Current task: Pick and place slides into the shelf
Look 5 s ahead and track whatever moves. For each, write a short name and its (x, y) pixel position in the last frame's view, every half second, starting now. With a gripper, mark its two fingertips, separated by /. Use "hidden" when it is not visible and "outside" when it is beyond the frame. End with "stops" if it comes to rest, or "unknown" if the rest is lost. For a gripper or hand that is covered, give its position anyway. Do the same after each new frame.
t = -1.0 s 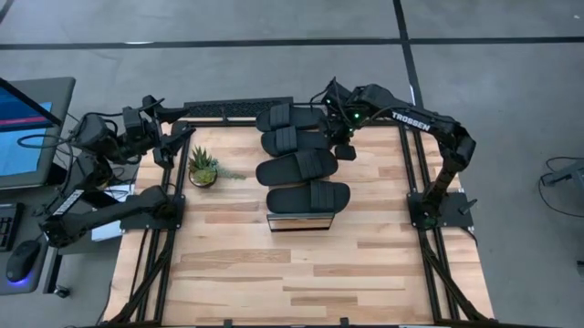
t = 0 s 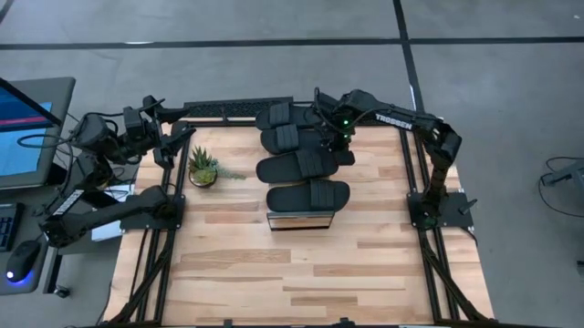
robot's left gripper: (191, 110)/(195, 127) (192, 110)/(196, 128) (194, 112)/(198, 129) (181, 113)/(190, 130) (172, 116)/(182, 132) (171, 131)/(179, 145) (181, 140)/(186, 155) (204, 159)/(203, 174) (214, 156)/(215, 168) (215, 154)/(219, 164) (219, 154)/(223, 164)
robot's right gripper: (332, 153)/(332, 153) (327, 134)/(327, 134) (337, 133)/(337, 133) (328, 99)/(328, 99) (348, 88)/(348, 88) (347, 126)/(347, 126) (371, 149)/(371, 149) (366, 174)/(366, 174) (364, 181)/(364, 181) (361, 186)/(361, 186) (361, 186)/(361, 186)

